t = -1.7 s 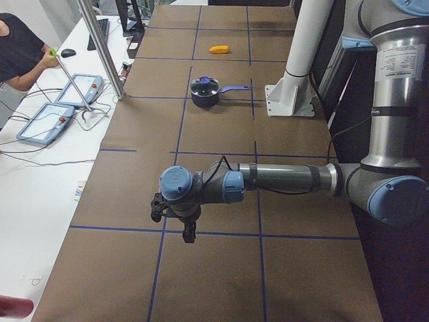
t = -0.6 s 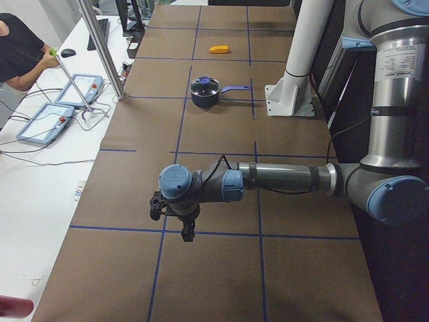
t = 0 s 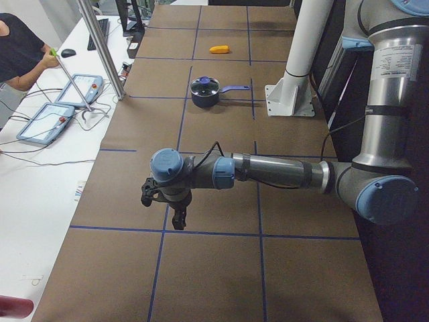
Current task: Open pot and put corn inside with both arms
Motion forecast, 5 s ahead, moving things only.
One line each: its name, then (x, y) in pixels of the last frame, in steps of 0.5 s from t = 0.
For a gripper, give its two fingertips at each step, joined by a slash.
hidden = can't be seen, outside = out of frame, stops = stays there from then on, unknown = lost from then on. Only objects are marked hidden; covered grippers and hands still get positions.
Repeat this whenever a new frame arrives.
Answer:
robot's left gripper: (184, 226)/(188, 202) (171, 195)/(177, 173) (180, 150)/(187, 133) (200, 114)/(203, 102) (203, 89)/(204, 79) (203, 76)/(203, 66) (203, 78)/(202, 68) (204, 81)/(203, 72) (205, 84)/(204, 74) stops

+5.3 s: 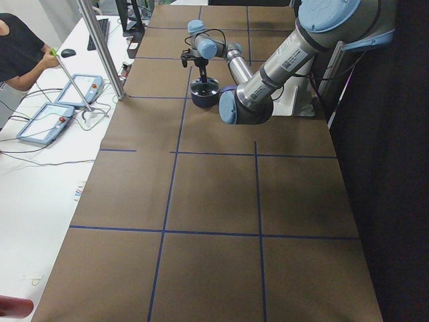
glass lid with blue knob: (204, 86) (202, 84) (201, 82) (202, 92) (204, 101) (206, 108) (206, 115) (206, 123) (206, 130) stops
robot's left gripper: (205, 87)/(204, 78) (205, 85)/(203, 78) (200, 82)/(199, 75) (201, 90)/(200, 82) (207, 103)/(205, 95) (207, 108)/(206, 100) (206, 120)/(205, 112) (206, 128)/(204, 120) (207, 131)/(205, 122) (208, 132)/(207, 124) (209, 132)/(206, 120)
robot's right gripper: (213, 2)/outside (213, 2)/outside (213, 2)/outside (213, 2)/outside (213, 2)/outside (211, 1)/outside (210, 0)/outside (209, 1)/outside (205, 8)/(206, 5) (203, 19)/(206, 16) (204, 26)/(206, 22)

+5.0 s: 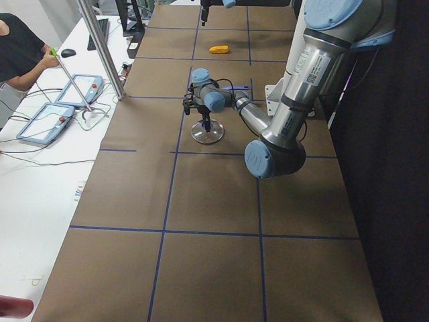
yellow corn cob: (219, 50) (219, 50) (219, 50) (219, 50) (219, 50) (219, 50) (215, 58) (211, 66) (207, 75) (206, 82) (206, 89)
robot's left gripper: (209, 132)/(206, 120) (209, 131)/(206, 119) (209, 125)/(207, 113) (207, 118)/(204, 105) (203, 114)/(200, 101) (199, 127)/(198, 112) (188, 144)/(189, 128) (179, 165)/(184, 147) (171, 189)/(179, 169) (168, 207)/(177, 185) (169, 219)/(177, 196)
robot's right gripper: (204, 26)/(206, 22) (206, 34)/(209, 30) (212, 45)/(215, 40) (219, 52)/(221, 46) (222, 52)/(223, 47) (222, 51)/(222, 48) (216, 49)/(217, 46) (214, 60)/(215, 57) (210, 77)/(212, 73) (207, 82)/(209, 78) (204, 80)/(209, 72)

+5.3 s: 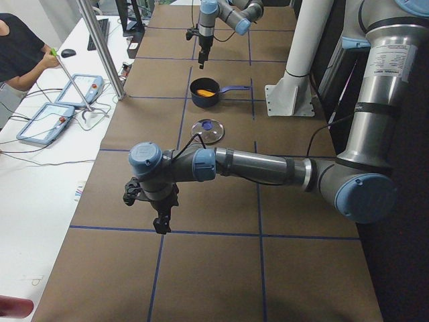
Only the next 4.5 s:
robot's left gripper: (169, 230)/(176, 206) (171, 237)/(177, 213) (180, 243)/(184, 218) (184, 247)/(189, 221) stops
robot's right gripper: (202, 69)/(206, 62) (200, 38)/(202, 32) (203, 17)/(202, 11) (205, 9)/(205, 4) (213, 2)/outside stops

